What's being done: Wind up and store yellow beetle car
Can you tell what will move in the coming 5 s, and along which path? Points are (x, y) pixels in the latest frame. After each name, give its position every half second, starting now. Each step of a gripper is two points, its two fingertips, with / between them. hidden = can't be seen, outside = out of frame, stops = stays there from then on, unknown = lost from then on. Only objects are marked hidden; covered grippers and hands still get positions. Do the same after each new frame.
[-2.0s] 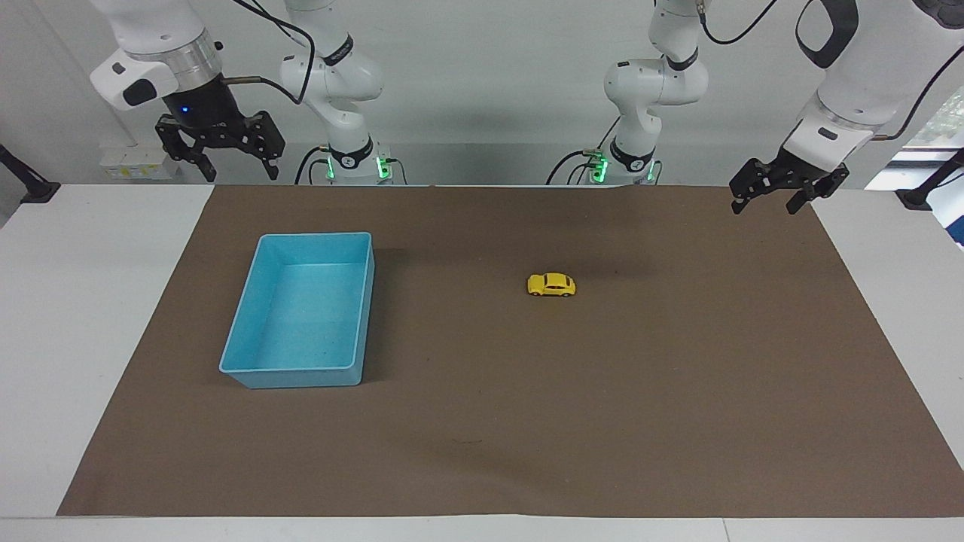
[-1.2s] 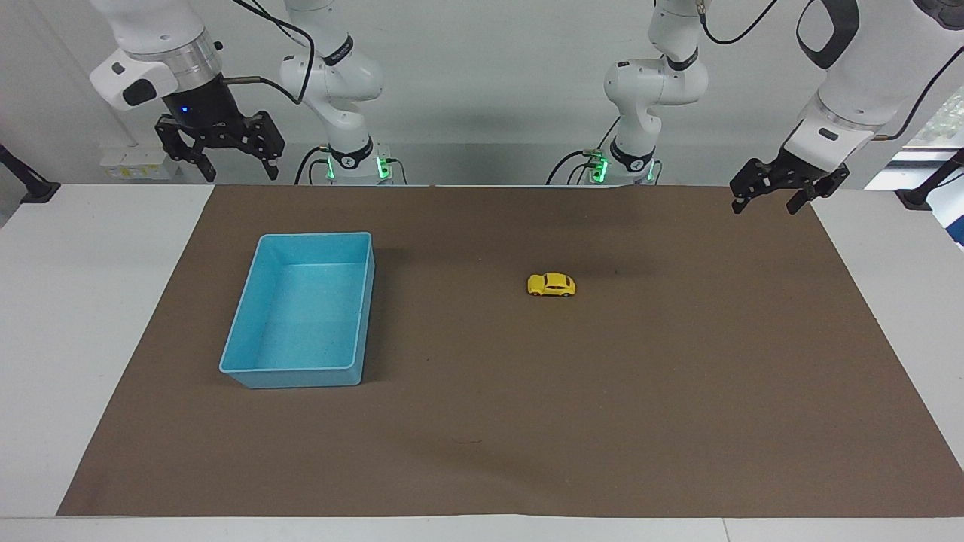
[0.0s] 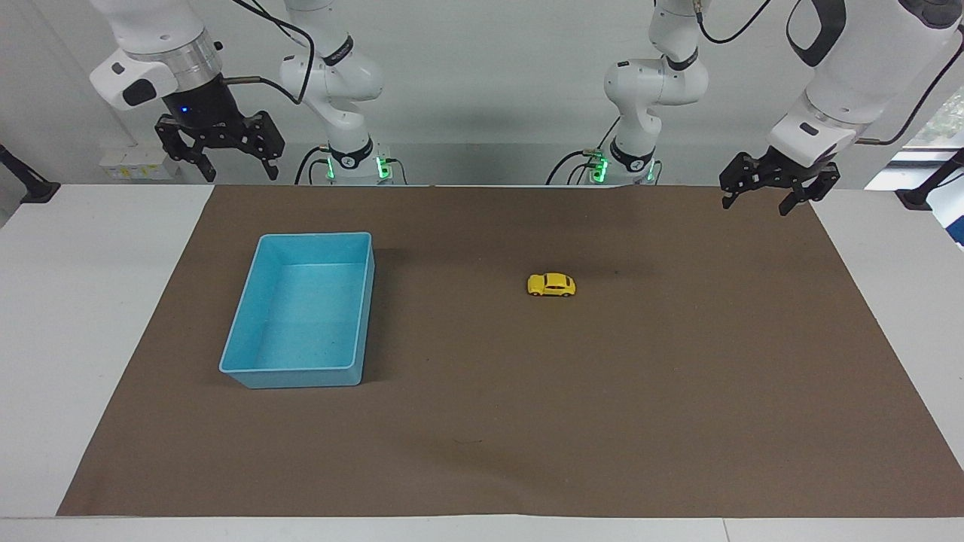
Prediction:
yellow beetle toy car: (551, 285) (551, 285) (551, 285) (551, 285) (551, 285) (551, 285) (551, 285) (551, 285) (553, 285) (557, 286) (574, 289)
robot's left gripper: (727, 201)/(782, 210) (718, 194)/(768, 219) (697, 201)/(735, 236) (670, 226)/(697, 264) (629, 252)/(647, 290) (572, 260)/(579, 295) (561, 264)/(566, 298) (549, 261)/(553, 292) (551, 273)/(554, 288) (560, 275)/(562, 290) (588, 281)/(590, 296)

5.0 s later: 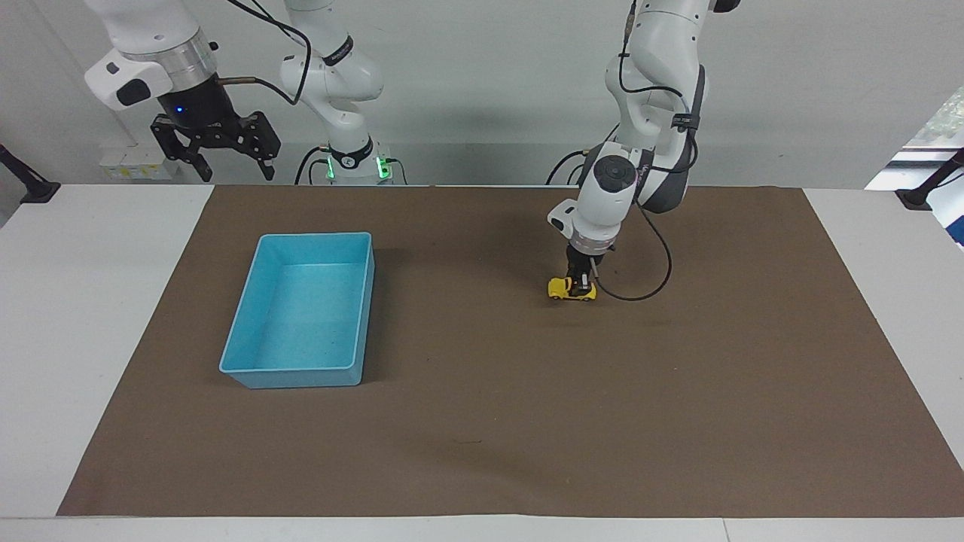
yellow beetle toy car: (572, 289) (596, 294) (623, 299) (582, 292) (417, 273) (401, 268) stops
robot's left gripper: (585, 280)/(587, 295) (611, 285)/(613, 300) (630, 288)/(633, 304) (649, 258)/(662, 294) (683, 259)/(727, 282) (719, 240)/(769, 244) (751, 207)/(806, 208) (747, 206)/(801, 207) stops
robot's right gripper: (210, 176)/(268, 176) (210, 176)/(268, 176) (210, 176)/(267, 176) (209, 176)/(267, 175) (211, 176)/(269, 174) (223, 177)/(281, 167) (277, 191)/(321, 162) (336, 221)/(357, 185) (374, 250)/(383, 214) (380, 264)/(383, 229) (395, 279)/(396, 247)

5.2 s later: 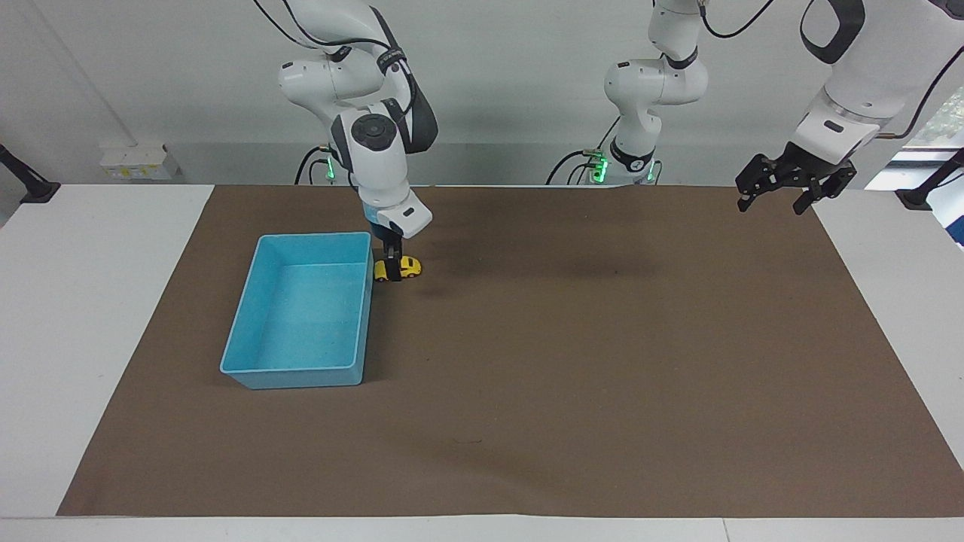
yellow beetle toy car: (396, 268) (396, 268) (396, 268) (405, 273) (406, 278) (371, 281) (316, 285) (293, 290) (309, 306) stops
robot's right gripper: (397, 279)/(397, 247) (400, 281)/(400, 251) (405, 275)/(404, 259) (417, 279)/(415, 263) (413, 286)/(414, 268) (353, 294)/(359, 275) (303, 295)/(309, 276) (304, 304)/(309, 286) (318, 318)/(322, 300) (308, 323)/(316, 288) (277, 305)/(301, 267)

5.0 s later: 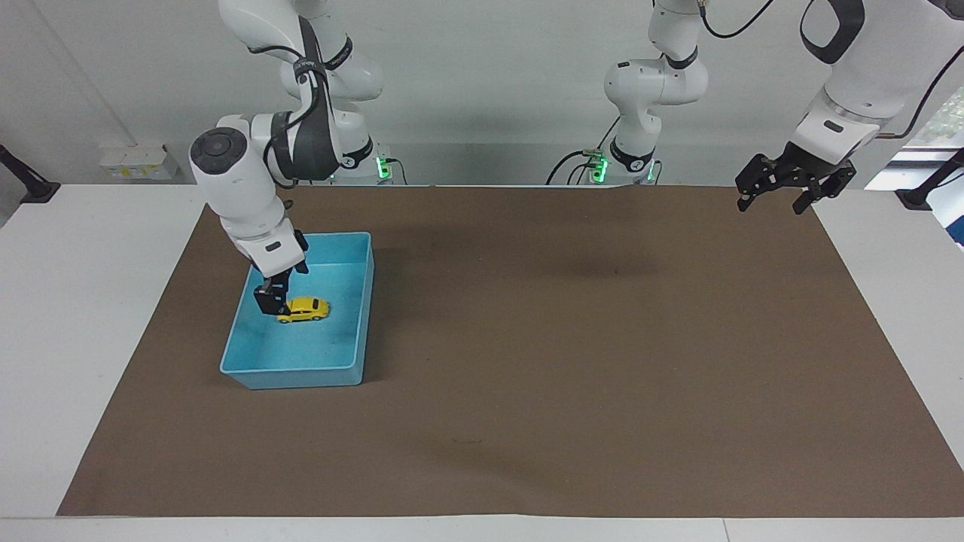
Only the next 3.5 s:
robot's right gripper: (279, 306)/(300, 268) (256, 272)/(298, 239) (258, 224)/(313, 205) (267, 209)/(322, 209) (274, 207)/(330, 205) (276, 203)/(333, 202) (236, 183)/(293, 188) (233, 178)/(291, 182)

